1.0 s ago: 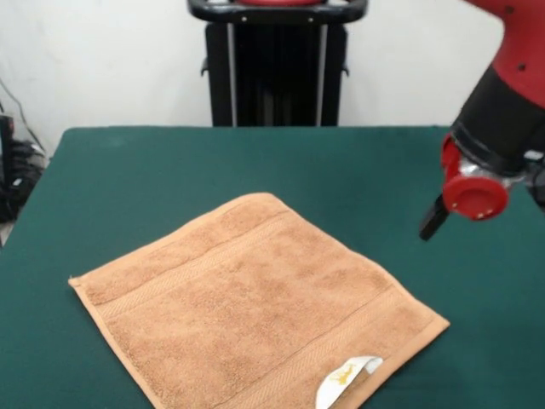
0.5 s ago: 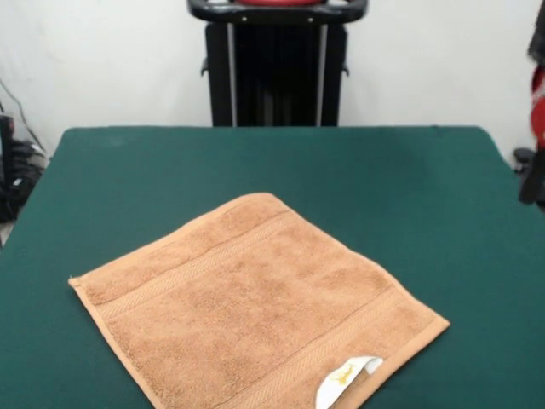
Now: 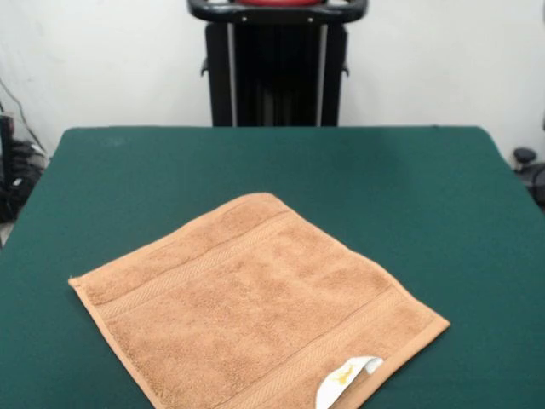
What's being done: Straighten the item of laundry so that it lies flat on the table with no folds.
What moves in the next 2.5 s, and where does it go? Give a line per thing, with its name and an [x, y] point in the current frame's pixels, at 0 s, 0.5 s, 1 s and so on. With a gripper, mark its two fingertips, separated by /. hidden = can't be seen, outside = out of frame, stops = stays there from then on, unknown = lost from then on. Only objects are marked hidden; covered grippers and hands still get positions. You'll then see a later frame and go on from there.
gripper: outside [361, 104]/[361, 104] [310, 126]/[310, 126] [304, 161]/[323, 139] [290, 157]/[308, 136] [279, 157]/[297, 136]

